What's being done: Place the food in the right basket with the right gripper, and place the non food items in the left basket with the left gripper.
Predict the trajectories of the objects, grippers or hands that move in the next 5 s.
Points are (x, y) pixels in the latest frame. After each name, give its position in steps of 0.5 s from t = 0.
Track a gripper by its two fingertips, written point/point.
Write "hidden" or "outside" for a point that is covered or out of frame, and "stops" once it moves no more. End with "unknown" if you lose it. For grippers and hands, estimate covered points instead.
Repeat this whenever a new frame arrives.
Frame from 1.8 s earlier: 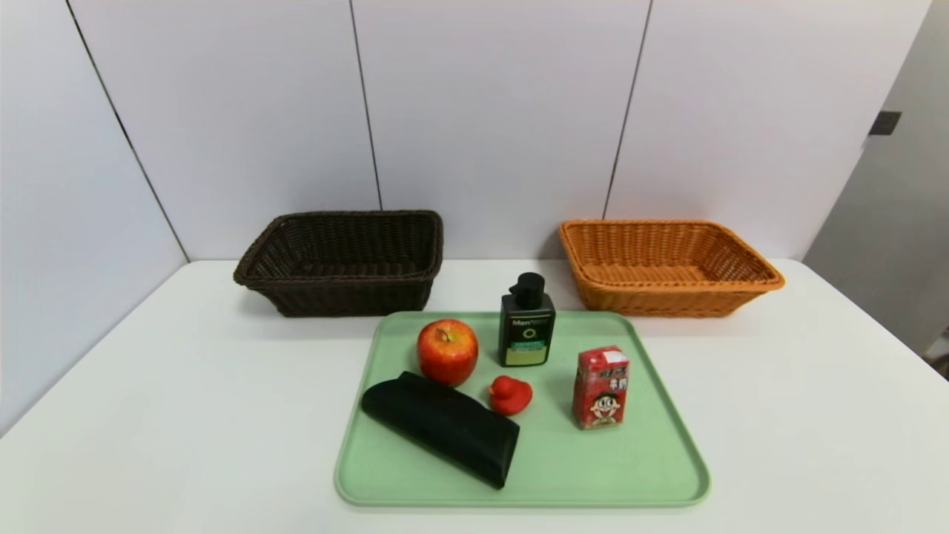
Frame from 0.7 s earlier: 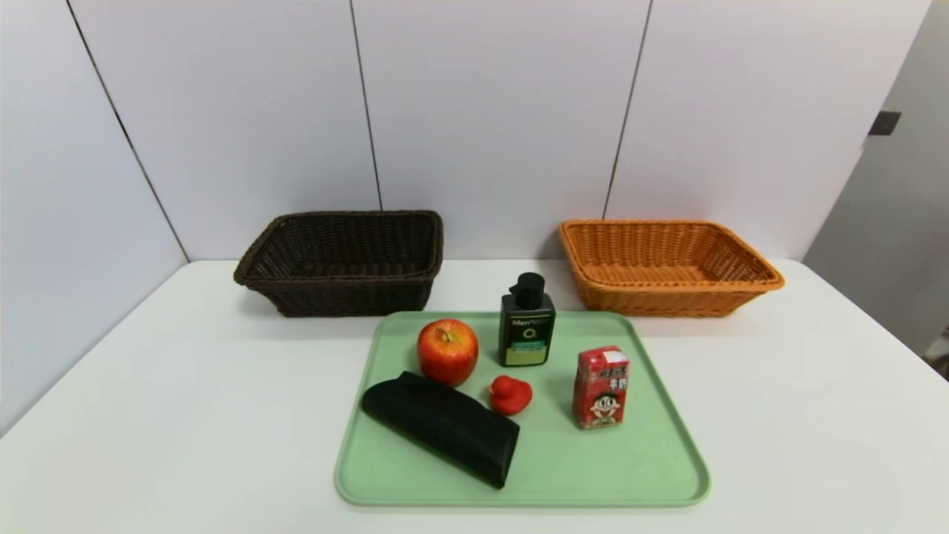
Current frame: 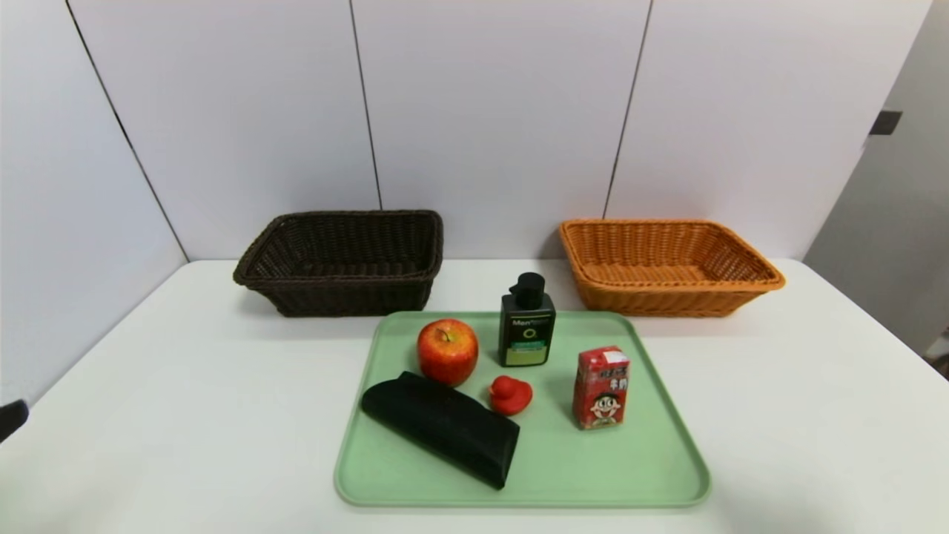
robot's left gripper: outside/(9, 403) (28, 333)/(131, 322) (140, 326)/(228, 313) (248, 335)/(334, 323) (321, 338)/(407, 344) (369, 329)/(435, 383) (426, 377)/(437, 491) (468, 387)/(462, 494) (474, 395)/(471, 491) (477, 384)/(476, 471) (474, 392)/(471, 478)
robot's right gripper: outside (916, 337)/outside (808, 280)/(886, 263) (700, 289)/(765, 262) (687, 301)/(751, 275) (686, 310)/(749, 284) (691, 329)/(754, 301) (710, 350)/(773, 319) (712, 349)/(776, 320) stops

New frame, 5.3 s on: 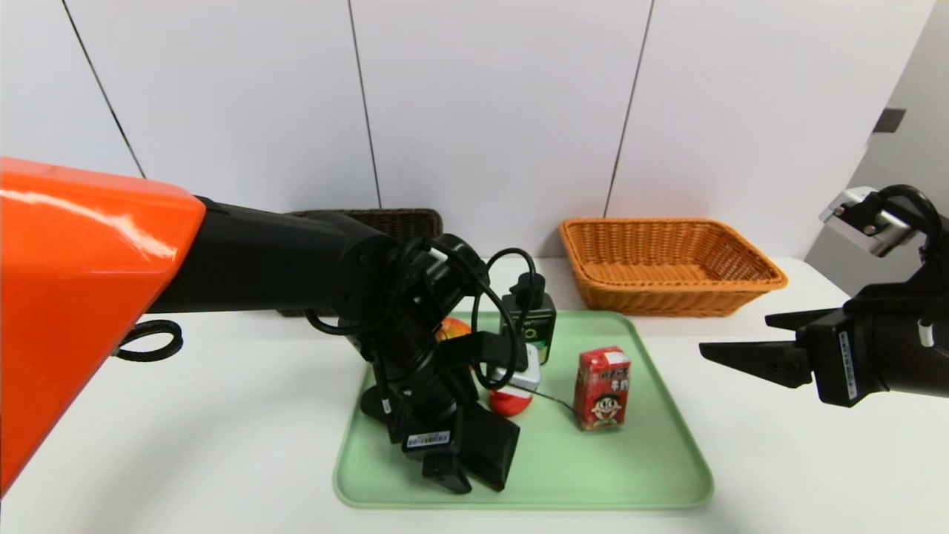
black glasses case: (440, 427) (440, 427) (439, 429) (432, 441) (421, 430) (361, 343) (302, 256) (297, 231) (311, 229) (312, 243) (342, 271)
robot's left gripper: (475, 401)/(470, 488) (482, 410)/(477, 499) (483, 415)/(480, 493) (480, 431)/(479, 467) (486, 422)/(485, 453) (483, 333)/(493, 365) (347, 209)/(360, 227) (335, 176)/(345, 192) (344, 197)/(351, 212) (332, 205)/(345, 230) (323, 193)/(346, 231)

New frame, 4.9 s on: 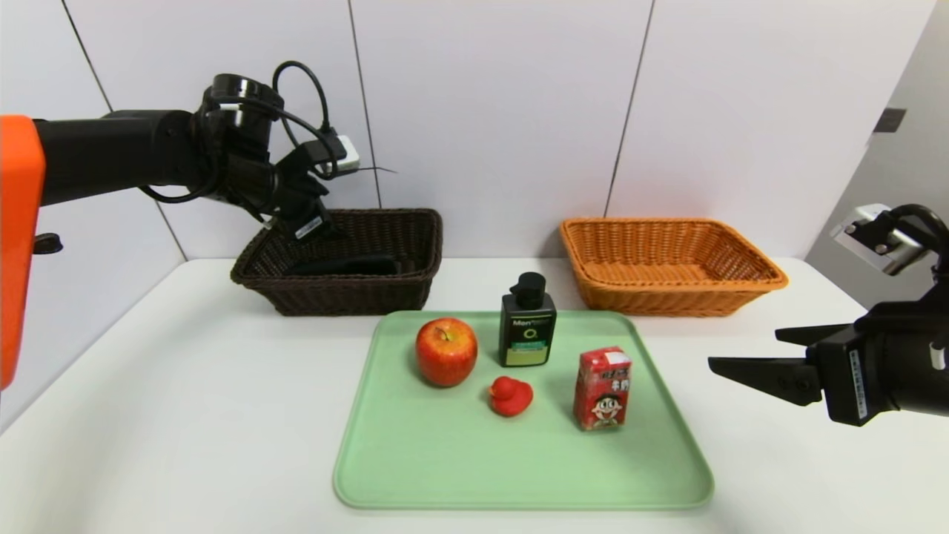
robot's left gripper: (325, 194)/(347, 233) (319, 201)/(363, 230) (290, 232)/(355, 248) (212, 304)/(283, 332) (159, 349)/(230, 391) (145, 363)/(215, 410) (145, 376)/(215, 424) (145, 394)/(214, 445) (150, 413)/(218, 468) (149, 419)/(215, 477) (148, 417)/(214, 475)
robot's right gripper: (722, 368)/(788, 339) (721, 333)/(788, 308) (727, 279)/(796, 258) (704, 242)/(771, 223) (640, 220)/(703, 196) (520, 248)/(578, 198) (441, 286)/(491, 217) (416, 303)/(464, 241) (410, 336)/(452, 273) (416, 349)/(452, 283) (419, 341)/(460, 276)

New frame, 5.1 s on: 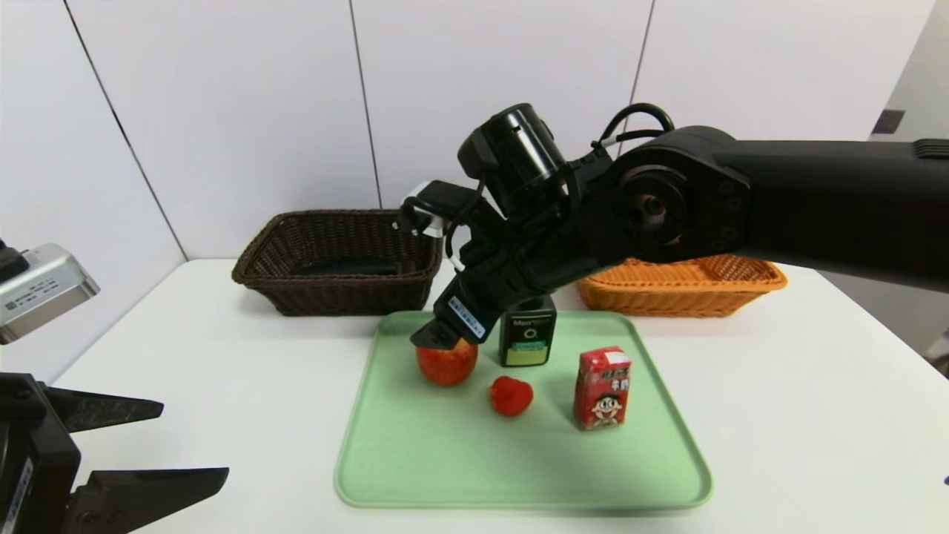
red apple: (446, 352) (446, 352) hidden hidden hidden hidden hidden (446, 350) (446, 347) (444, 286) (506, 266)
robot's left gripper: (149, 416)/(214, 474) (149, 417)/(215, 476) (153, 417)/(218, 476) (155, 416)/(220, 476) (155, 421)/(219, 481) (154, 426)/(219, 487) (150, 433)/(215, 495) (149, 433)/(214, 496) (149, 431)/(213, 494) (145, 428)/(210, 492) (149, 418)/(213, 480)
robot's right gripper: (418, 339)/(463, 277) (393, 354)/(459, 296) (389, 362)/(464, 316) (400, 364)/(479, 327) (404, 371)/(481, 340) (406, 364)/(480, 337) (415, 353)/(486, 329) (415, 359)/(481, 337) (425, 354)/(475, 337) (417, 298)/(476, 280) (488, 200)/(550, 190)

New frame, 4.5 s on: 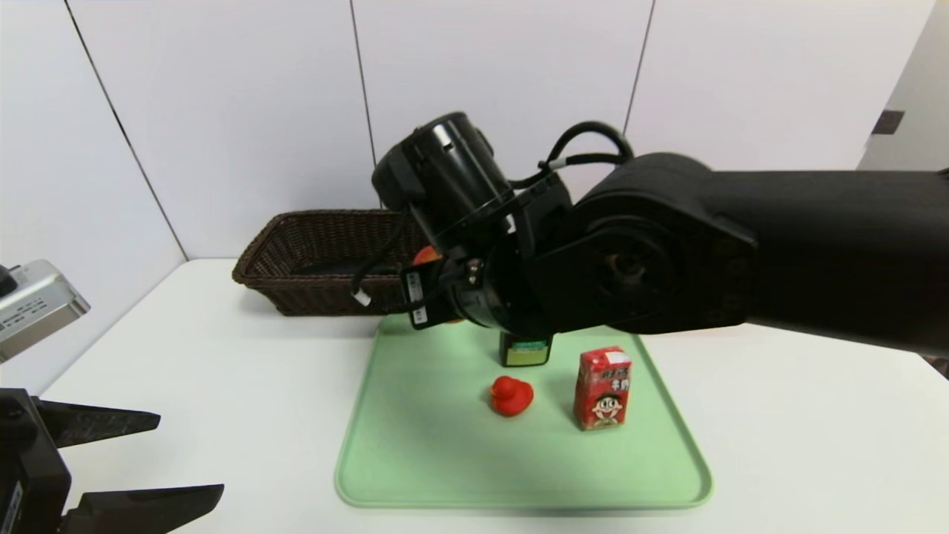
red apple: (443, 282) (510, 265) (577, 247) (639, 232) (634, 243) (629, 253) stops
robot's left gripper: (145, 428)/(210, 492) (149, 418)/(213, 480) (151, 411)/(216, 471) (151, 411)/(216, 471) (151, 411)/(216, 471) (152, 407)/(217, 466) (164, 383)/(230, 437) (206, 343)/(274, 382) (328, 283)/(393, 309) (439, 280)/(491, 313) (480, 301)/(522, 344)
robot's right gripper: (418, 292)/(478, 275) (496, 195)/(558, 186) (595, 195)/(649, 192) (619, 230)/(666, 230) (599, 245)/(650, 245) (601, 237)/(660, 234) (636, 200)/(712, 197) (716, 245)/(817, 227) (756, 307)/(859, 277) (773, 309)/(873, 279) (777, 322)/(864, 286)

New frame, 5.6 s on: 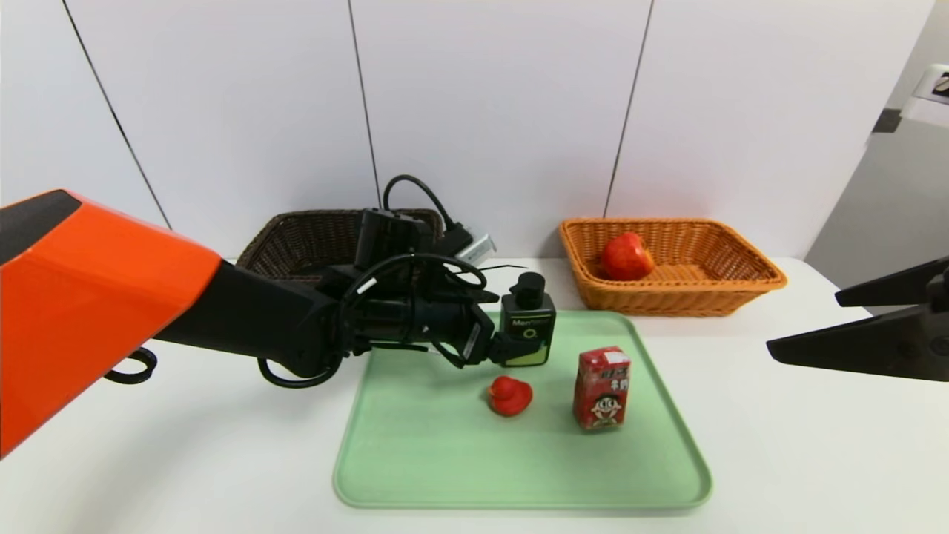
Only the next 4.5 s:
black pump bottle with green label: (526, 323) (526, 323) (527, 320) (527, 280) (467, 180) (361, 171) (316, 205) (303, 229) (297, 235) (297, 236)
robot's left gripper: (498, 300)/(538, 342) (518, 309)/(558, 351) (530, 312)/(549, 330) (531, 273)/(546, 286) (474, 166)/(493, 173) (353, 158)/(370, 161) (311, 199)/(328, 202) (307, 225)/(323, 227) (292, 232)/(313, 234) (278, 216)/(316, 220)
robot's right gripper: (790, 354)/(855, 301) (803, 362)/(868, 308) (813, 370)/(878, 315) (814, 367)/(880, 314) (816, 365)/(882, 313) (816, 369)/(881, 314) (814, 369)/(879, 315) (814, 374)/(880, 319) (821, 381)/(886, 324) (829, 380)/(893, 324)

